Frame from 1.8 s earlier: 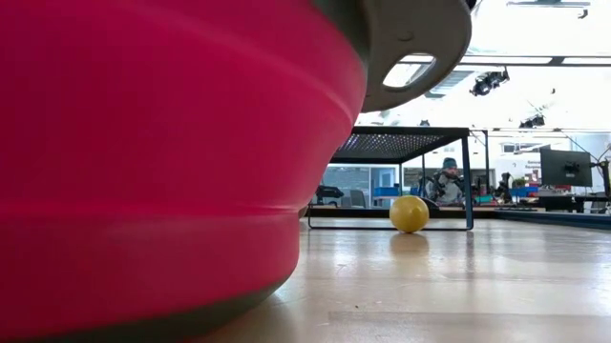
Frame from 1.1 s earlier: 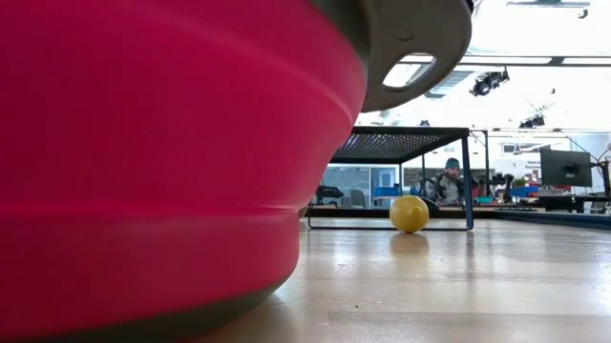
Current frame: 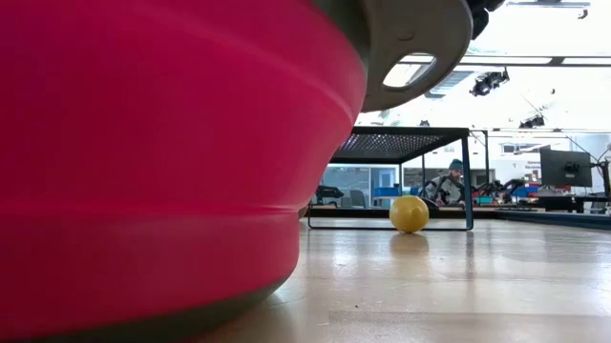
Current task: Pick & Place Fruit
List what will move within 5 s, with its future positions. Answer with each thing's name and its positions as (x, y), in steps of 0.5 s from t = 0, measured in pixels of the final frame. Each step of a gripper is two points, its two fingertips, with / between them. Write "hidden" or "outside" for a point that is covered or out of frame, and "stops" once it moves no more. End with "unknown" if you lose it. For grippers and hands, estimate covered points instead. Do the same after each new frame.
red collapsible colander: (143, 138) (143, 138) (143, 138) (143, 138) (143, 138) (143, 140) (140, 132) (135, 121) (133, 103) (141, 54) (158, 12)
robot's left gripper: (96, 12)/(92, 3) (115, 40)/outside (128, 44)/outside (130, 70)/(101, 2) (126, 112)/(95, 62) (113, 145)/(75, 105) (134, 157)/(97, 115) (108, 158)/(80, 132) (99, 148)/(94, 143) (117, 68)/(116, 66) outside
robot's right gripper: (417, 31)/(417, 31) (425, 41)/(425, 41) (426, 40)/(426, 40) (426, 40)/(426, 40) (424, 39)/(424, 39) (424, 39)/(424, 39) (425, 39)/(425, 39) (425, 40)/(425, 40) (425, 40)/(425, 40) (426, 39)/(426, 39) (448, 24)/(448, 24)

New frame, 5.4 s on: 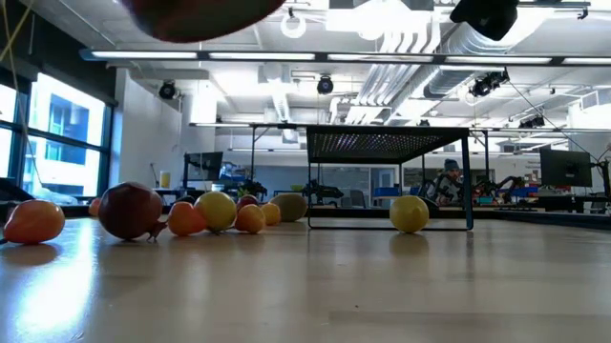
red collapsible colander: (199, 5) (265, 16) (279, 10) (285, 5) (286, 9) (282, 18) (279, 25) (281, 25) (281, 27) (283, 30) (290, 32)
robot's right gripper: (453, 17)/(453, 18) outside outside (363, 4)/(363, 4) (345, 12)/(345, 12) (320, 15)/(320, 15) (312, 40)/(311, 32) (313, 62)/(310, 31) (307, 71)/(304, 47) (307, 68)/(305, 58) (303, 65)/(303, 62)

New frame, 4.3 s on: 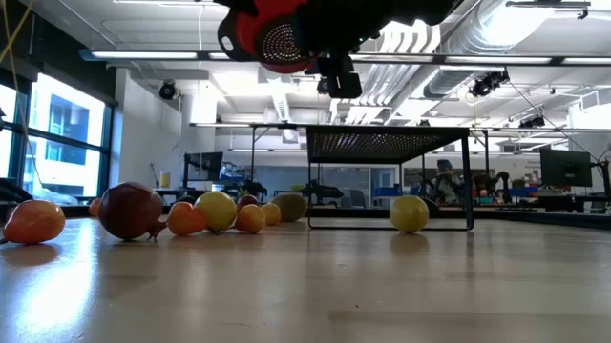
red collapsible colander: (281, 29) (287, 31) (294, 34) (303, 34) (328, 19) (373, 0) (382, 10) (376, 43) (365, 82) (368, 95) (370, 104)
robot's right gripper: (309, 72)/(307, 55) (303, 66)/(303, 63) (307, 64)/(307, 62) (313, 60)/(313, 59) (329, 36)/(329, 35) outside outside (376, 16)/(376, 16) (362, 65)/(362, 65) (365, 74)/(365, 74) (364, 94)/(364, 94)

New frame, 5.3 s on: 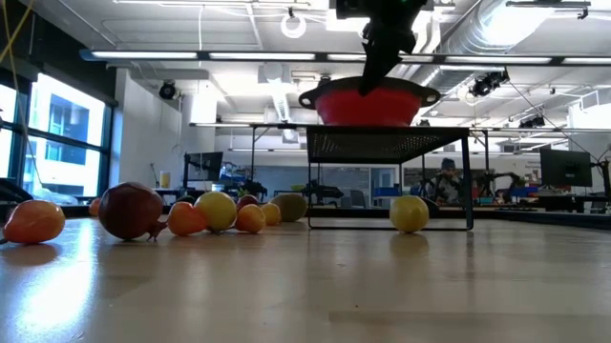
robot's left gripper: outside outside outside outside outside outside outside (178, 17)/(178, 16) (177, 0)/outside outside outside
robot's right gripper: (363, 94)/(363, 94) (362, 95)/(362, 93) (354, 70)/(354, 65) (352, 10)/(353, 11) (360, 3)/(360, 3) outside outside (399, 13)/(399, 13) (378, 31)/(378, 31) (383, 37)/(383, 37) (381, 40)/(381, 40)

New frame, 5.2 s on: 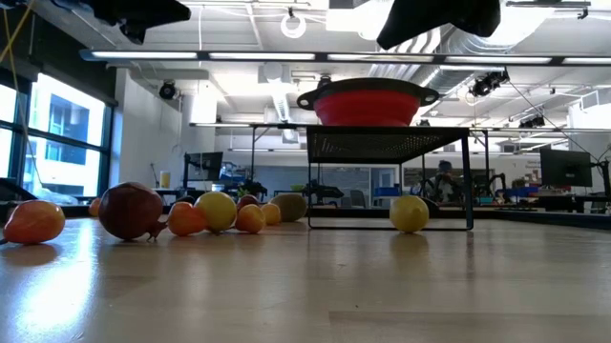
robot's left gripper: outside outside outside outside outside stops
robot's right gripper: (381, 48)/(381, 48) (348, 29)/(348, 29) (337, 41)/(337, 41) (392, 66)/(392, 66) (435, 125)/(436, 125) (413, 134)/(413, 134) (409, 150)/(409, 150) (396, 144)/(396, 144) (444, 185)/(444, 185) (414, 174)/(436, 176) (390, 168)/(442, 175)

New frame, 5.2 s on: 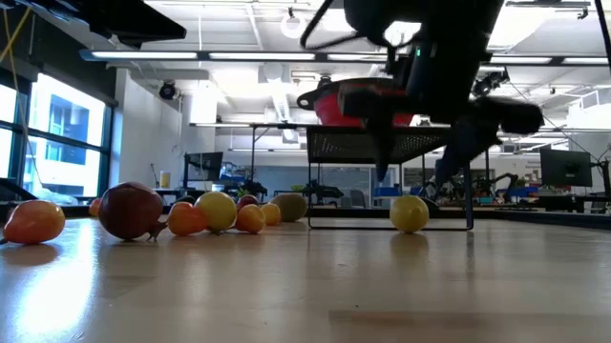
yellow lemon: (409, 214) (409, 214) (409, 214) (409, 214) (410, 214) (408, 199) (383, 119) (358, 40) (338, 0) (342, 26) (350, 67)
robot's right gripper: (383, 179)/(436, 185) (382, 206)/(434, 208) (381, 222)/(432, 226) (381, 221)/(431, 225) (389, 221)/(424, 224) (395, 223)/(428, 225) (387, 170)/(421, 178) (340, 48)/(366, 73) outside/(337, 6) (328, 16)/(342, 34) (342, 60)/(355, 71)

